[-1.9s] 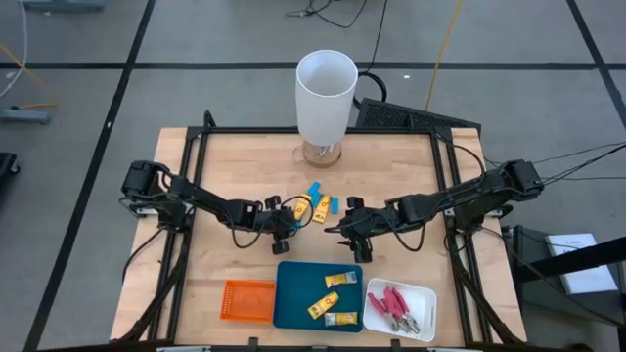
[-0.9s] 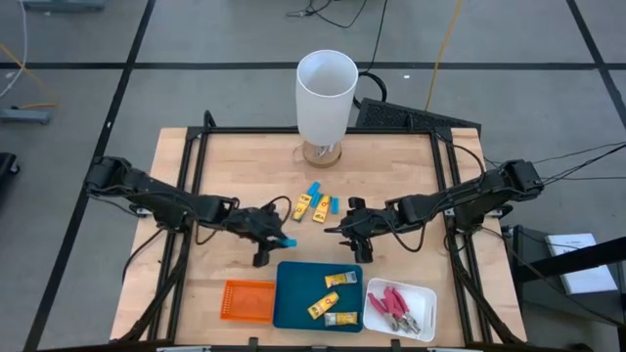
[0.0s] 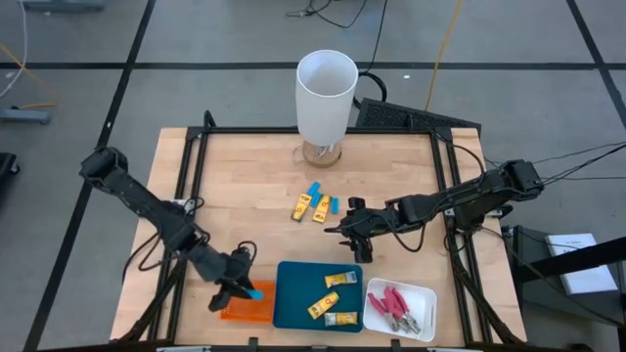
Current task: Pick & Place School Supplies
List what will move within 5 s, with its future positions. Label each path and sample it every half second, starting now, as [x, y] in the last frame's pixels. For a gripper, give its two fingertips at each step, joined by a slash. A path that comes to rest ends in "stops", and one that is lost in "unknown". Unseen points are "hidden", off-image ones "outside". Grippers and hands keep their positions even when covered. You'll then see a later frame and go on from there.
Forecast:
robot's left gripper: [253, 292]/[251, 299] [249, 295]/[247, 303] [251, 296]/[249, 304] [251, 293]/[250, 301] [251, 286]/[250, 302] [261, 272]/[260, 289] [275, 236]/[278, 252] [278, 202]/[285, 216] [282, 202]/[289, 216] stops
robot's right gripper: [339, 242]/[338, 228] [338, 241]/[337, 227] [338, 241]/[337, 227] [338, 241]/[337, 227] [338, 241]/[337, 227] [337, 241]/[337, 227] [333, 234]/[333, 220] [339, 208]/[342, 195] [331, 213]/[336, 196] [333, 228]/[336, 213] [336, 216]/[338, 200]

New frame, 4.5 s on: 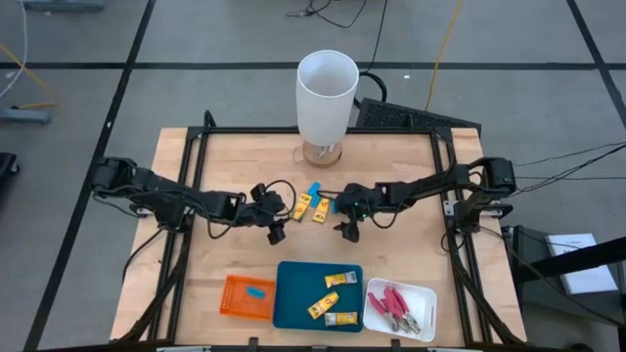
robot's right gripper: [333, 228]/[336, 213] [336, 216]/[338, 200] [333, 215]/[335, 199] [336, 212]/[338, 196] [332, 213]/[333, 197] [330, 215]/[330, 199] [331, 216]/[329, 199] [330, 216]/[328, 201] [335, 216]/[333, 204] [339, 214]/[338, 206] [340, 209]/[340, 209]

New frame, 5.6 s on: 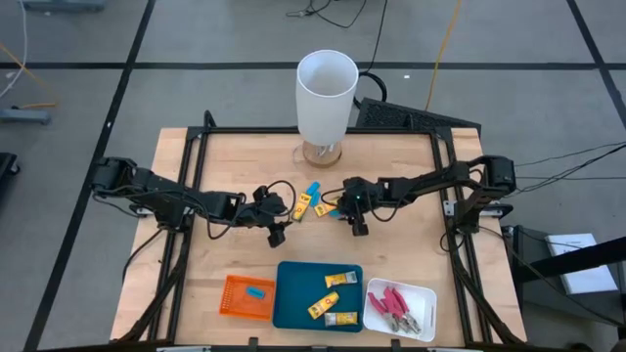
small blue eraser: [336, 212] [336, 213] [336, 213] [336, 213] [332, 200] [328, 194] stops
robot's left gripper: [287, 208]/[292, 222] [287, 208]/[292, 222] [287, 208]/[292, 222] [288, 208]/[293, 222] [301, 204]/[307, 216] [302, 188]/[310, 195] [310, 190]/[317, 198] [317, 188]/[323, 195] [319, 191]/[324, 198] stops
robot's right gripper: [338, 218]/[337, 209] [339, 217]/[338, 211] [341, 219]/[340, 212] [340, 216]/[340, 213] [335, 201]/[335, 197] [325, 195]/[326, 192] stops

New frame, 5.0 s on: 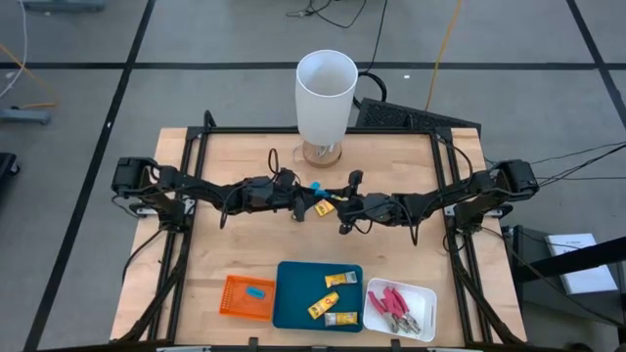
small blue eraser: [324, 194] [324, 194] [325, 193] [321, 215] [293, 245] [256, 284] [248, 296] [244, 300] stops
robot's left gripper: [321, 193]/[324, 197] [322, 194]/[323, 195] [323, 192]/[323, 194] [322, 213]/[322, 215] [293, 243]/[292, 245] [254, 288]/[254, 290] [245, 295]/[245, 297] [245, 297]/[245, 302] [247, 292]/[248, 302] [258, 280]/[259, 291] [275, 240]/[275, 249]
robot's right gripper: [324, 195]/[325, 191] [324, 196]/[325, 191] [335, 200]/[341, 186] [360, 201]/[365, 189] [375, 204]/[378, 192] [376, 204]/[378, 192] [376, 204]/[378, 192] [376, 204]/[378, 192] [375, 204]/[378, 192] [373, 205]/[376, 193] [359, 206]/[363, 194]

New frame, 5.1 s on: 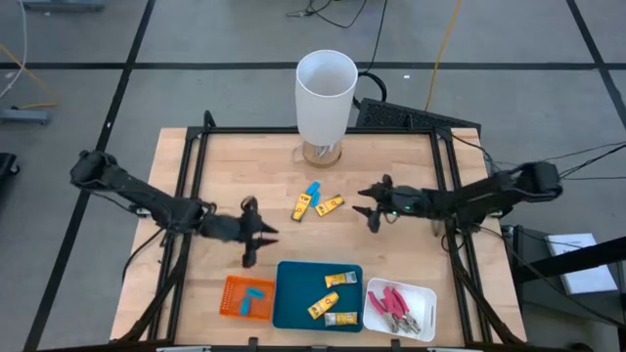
yellow glue tube: [330, 204] [330, 204] [330, 205] [330, 207] [329, 204] [323, 190] stops
robot's left gripper: [278, 232]/[279, 241] [280, 205]/[281, 210] [280, 203]/[281, 209] [280, 202]/[281, 207] [280, 201]/[282, 206] [281, 193]/[283, 198] [294, 189]/[301, 197] [312, 191]/[317, 200] [312, 193]/[315, 197] [312, 193]/[313, 194] [312, 190]/[313, 192]
robot's right gripper: [353, 206]/[358, 194] [335, 202]/[336, 188] [337, 210]/[336, 197] [343, 212]/[342, 203] [341, 209]/[340, 201] [331, 194]/[331, 184] [321, 196]/[321, 187] [322, 192]/[322, 183] [322, 193]/[322, 183] [322, 194]/[322, 184] [335, 198]/[336, 188]

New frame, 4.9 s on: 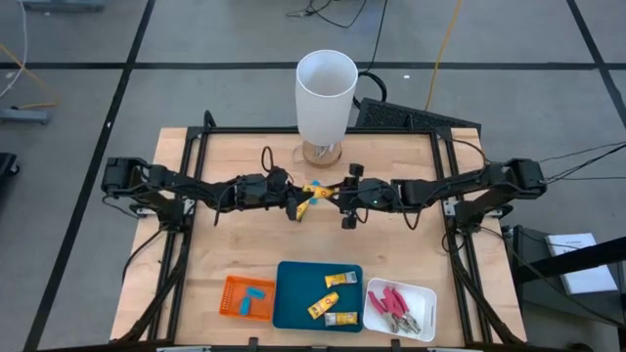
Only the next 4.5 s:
yellow glue tube: [318, 191] [319, 201] [317, 236] [308, 270] [301, 285] [298, 292] [298, 287] stops
robot's left gripper: [312, 192]/[314, 193] [313, 195]/[314, 197] [312, 236]/[312, 238] [302, 273]/[301, 275] [300, 284]/[299, 286] [298, 287]/[297, 289] [300, 283]/[298, 291] [303, 282]/[300, 291] [311, 266]/[309, 273] [311, 232]/[312, 237]
robot's right gripper: [330, 196]/[331, 187] [351, 201]/[353, 191] [364, 199]/[367, 190] stops

